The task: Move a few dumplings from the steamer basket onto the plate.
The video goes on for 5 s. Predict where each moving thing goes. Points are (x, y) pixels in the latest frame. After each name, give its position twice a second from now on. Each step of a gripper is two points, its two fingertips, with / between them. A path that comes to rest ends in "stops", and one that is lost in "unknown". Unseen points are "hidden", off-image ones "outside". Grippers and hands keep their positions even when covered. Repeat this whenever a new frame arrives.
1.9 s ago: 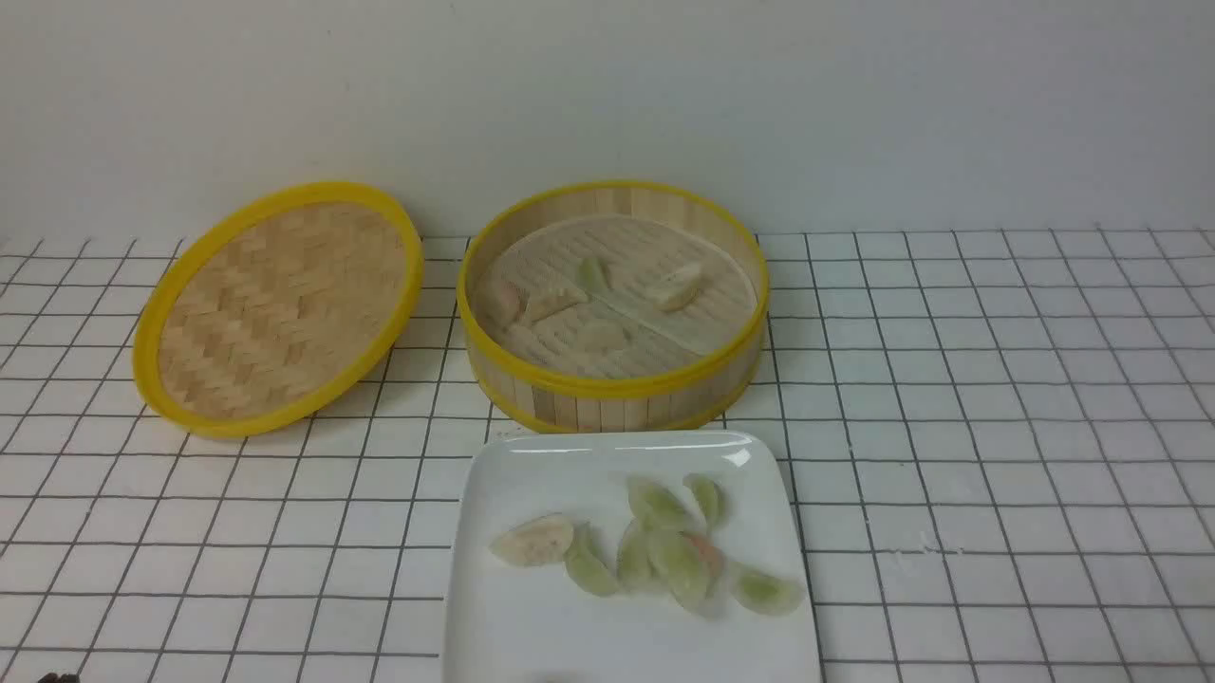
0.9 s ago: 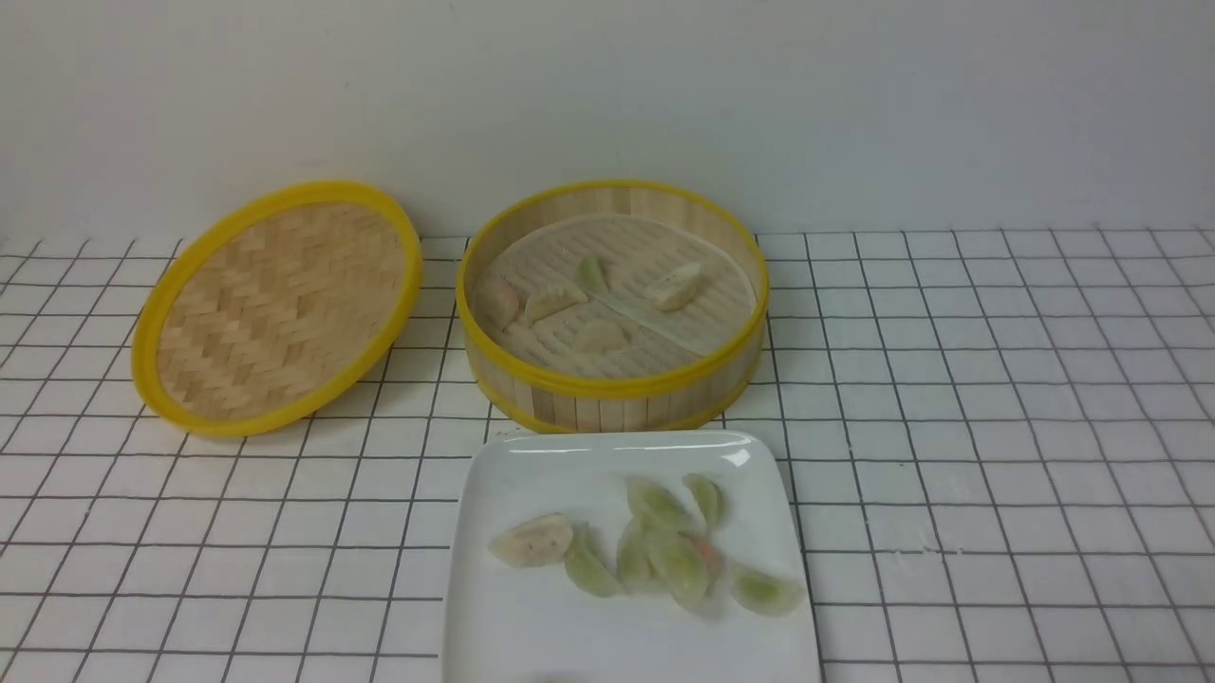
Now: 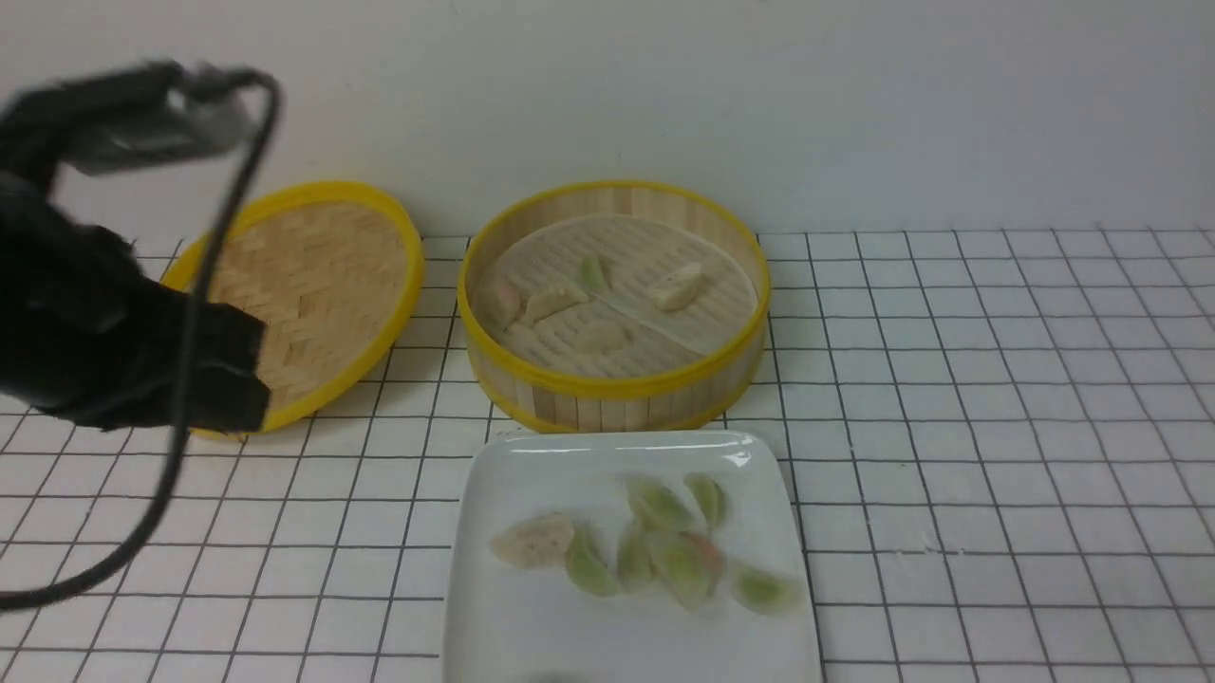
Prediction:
white dumpling: (552, 302) (552, 302) (552, 302) (552, 302) (552, 302) (552, 302) hidden (546, 117) (544, 356) (542, 595) (541, 643)
robot's left gripper: (249, 403)/(249, 403) (470, 311)/(470, 311) (542, 252)/(582, 273) (546, 297)/(560, 305) (543, 164)/(543, 164) (539, 270)/(576, 290) (549, 306)/(566, 315) (534, 102)/(559, 108) (532, 594)/(554, 611) (498, 563)/(552, 610) (415, 411)/(415, 411)
robot's right gripper: outside outside outside outside outside outside outside outside outside (1060, 458)/(1061, 458) (726, 207)/(728, 207)

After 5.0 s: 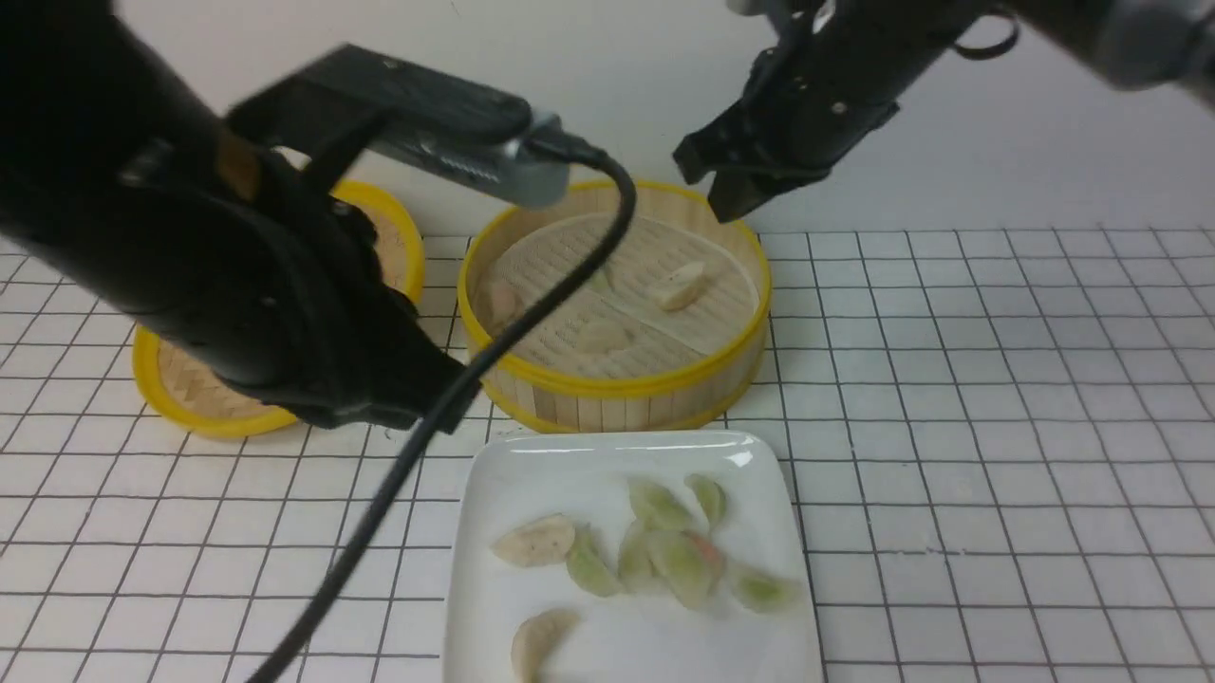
white dumpling: (678, 286) (678, 286) (682, 286) (689, 277) (707, 264) (713, 258) hidden hidden (750, 152) (709, 379) (641, 636)
robot's left gripper: (415, 411)/(415, 411) (327, 375)/(327, 375) (316, 369)/(316, 369) (314, 368)/(314, 368) (323, 373)/(323, 373) (323, 373)/(323, 373) (315, 369)/(315, 369) (326, 375)/(326, 375) (326, 375)/(326, 375) (289, 354)/(289, 354) (263, 339)/(263, 339)
robot's right gripper: (726, 207)/(728, 207) (650, 246)/(690, 232) (656, 300)/(698, 283) (670, 176)/(670, 176) (680, 284)/(708, 270) (662, 257)/(703, 235) (665, 267)/(700, 236) (701, 276)/(717, 262) (709, 183)/(729, 170) (716, 456)/(742, 446) (607, 535)/(661, 505)

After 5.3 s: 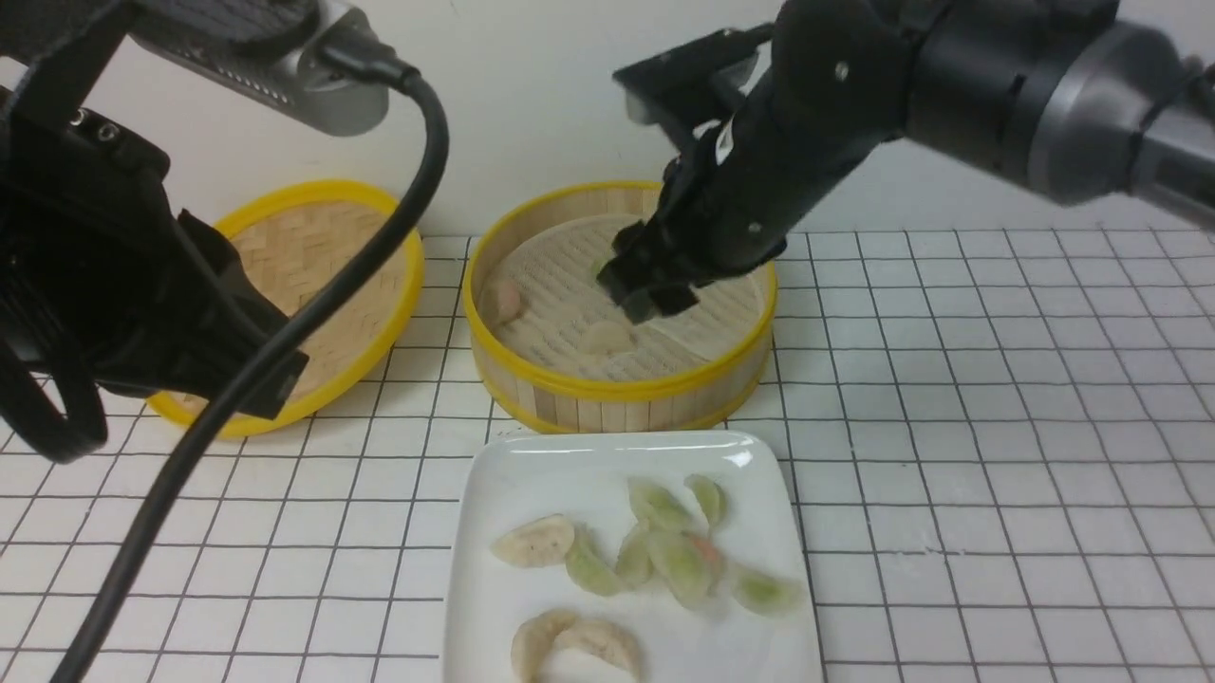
robot's left gripper: (261, 339)/(261, 339) (83, 332)/(83, 332) (75, 426)/(75, 426) (125, 413)/(125, 413) (129, 411)/(129, 411) (43, 628)/(43, 628) outside stops
robot's right gripper: (632, 310)/(685, 280) (887, 163)/(889, 163) outside outside outside outside outside outside outside outside outside

